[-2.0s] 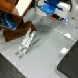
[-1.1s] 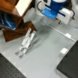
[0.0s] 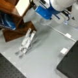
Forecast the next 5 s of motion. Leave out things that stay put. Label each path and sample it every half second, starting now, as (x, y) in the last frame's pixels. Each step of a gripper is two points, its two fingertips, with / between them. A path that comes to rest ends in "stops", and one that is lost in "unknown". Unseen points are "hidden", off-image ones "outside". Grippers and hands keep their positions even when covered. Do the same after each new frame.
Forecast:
gripper: (39, 10)/(49, 18) (33, 4)/(43, 12) outside/(38, 4) outside/(38, 3) outside/(38, 6) outside/(37, 5) outside/(37, 4) outside/(35, 2) outside/(32, 0) outside outside/(34, 2)

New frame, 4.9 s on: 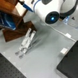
cream-colored book: (24, 3) (24, 3) (24, 3) (24, 3) (24, 3) (23, 3) (23, 4) (25, 6) (32, 10) (35, 13) (34, 16)
gripper: outside/(34, 2) outside/(35, 3) outside/(34, 1) outside/(34, 1) outside/(33, 1) outside outside (32, 1)/(33, 1) (40, 5)/(41, 5) (48, 8)/(49, 8) (46, 10)/(47, 11)

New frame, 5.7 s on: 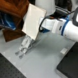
cream-colored book: (33, 21) (31, 24) (29, 27) (29, 31) (29, 32) (28, 34) (24, 41) stops
gripper: (41, 19)/(41, 19) (38, 21)/(38, 21) (36, 24)/(36, 24) (35, 29)/(35, 29) (35, 30)/(36, 30) (35, 30)/(35, 30) (32, 30)/(37, 30) (33, 29)/(39, 30) (42, 25)/(48, 27) (47, 20)/(54, 24) (50, 19)/(59, 24)

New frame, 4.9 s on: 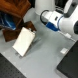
gripper: (49, 19)/(58, 25) (55, 16)/(64, 23) (59, 16)/(67, 22) (62, 17)/(71, 23) (65, 19)/(74, 23) (66, 20)/(72, 23) (69, 23)/(69, 23) (68, 25)/(68, 25) (66, 28)/(66, 28) (65, 31)/(65, 31) (64, 33)/(64, 33)

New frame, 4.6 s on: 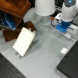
gripper: (65, 32)/(65, 32) (64, 33)/(64, 33) (62, 34)/(62, 34) (62, 36)/(62, 36) (63, 35)/(63, 35) (64, 33)/(64, 33) (67, 26)/(67, 26) (68, 26)/(68, 26) (69, 28)/(69, 28) (69, 30)/(69, 30) (68, 34)/(68, 34)

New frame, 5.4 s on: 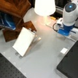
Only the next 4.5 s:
gripper: (68, 35)/(68, 35) (67, 36)/(67, 36) (67, 35)/(67, 35) (66, 35)/(66, 35) (66, 32)/(66, 32) (67, 28)/(67, 28) (68, 26)/(68, 26) (66, 24)/(70, 26) (64, 22)/(73, 26) (62, 23)/(72, 26)

